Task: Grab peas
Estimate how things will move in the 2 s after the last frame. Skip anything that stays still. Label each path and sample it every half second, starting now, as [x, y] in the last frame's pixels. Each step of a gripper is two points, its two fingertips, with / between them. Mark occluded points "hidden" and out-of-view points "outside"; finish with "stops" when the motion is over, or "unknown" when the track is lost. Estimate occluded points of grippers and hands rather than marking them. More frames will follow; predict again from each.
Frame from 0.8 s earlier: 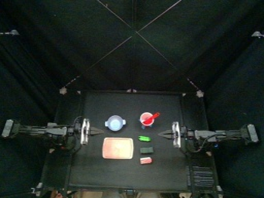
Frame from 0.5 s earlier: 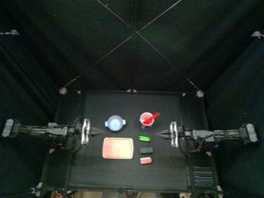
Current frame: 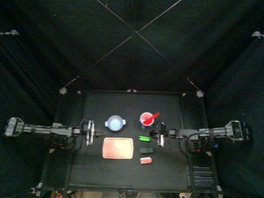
right gripper: [150, 132]/[150, 136] [146, 132]/[146, 139] [143, 132]/[143, 142] [141, 133]/[141, 144] [141, 135]/[140, 142]

